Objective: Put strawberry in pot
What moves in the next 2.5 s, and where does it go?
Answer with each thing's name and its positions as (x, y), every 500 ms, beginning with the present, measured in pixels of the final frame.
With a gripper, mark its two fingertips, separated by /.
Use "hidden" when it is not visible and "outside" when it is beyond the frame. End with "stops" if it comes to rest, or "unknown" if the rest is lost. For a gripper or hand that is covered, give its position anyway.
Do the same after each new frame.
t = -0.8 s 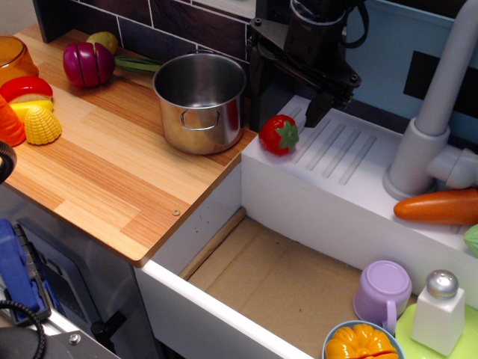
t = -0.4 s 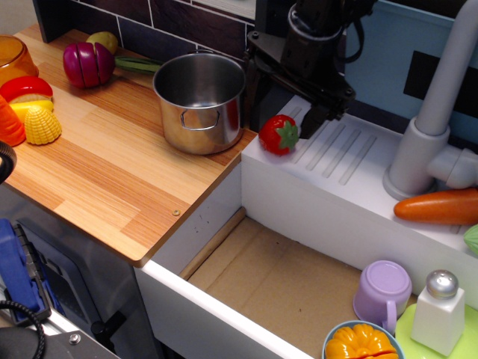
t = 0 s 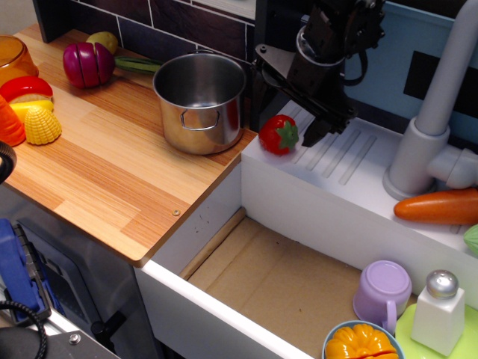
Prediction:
red toy strawberry: (279, 135) (279, 135) (280, 135) (283, 137) (288, 145) (296, 139)
black robot gripper: (258, 114)/(306, 145) (261, 121)/(309, 150) (258, 127)/(306, 156) (257, 132)/(305, 160) (265, 141)/(308, 165) (273, 137)/(316, 159)

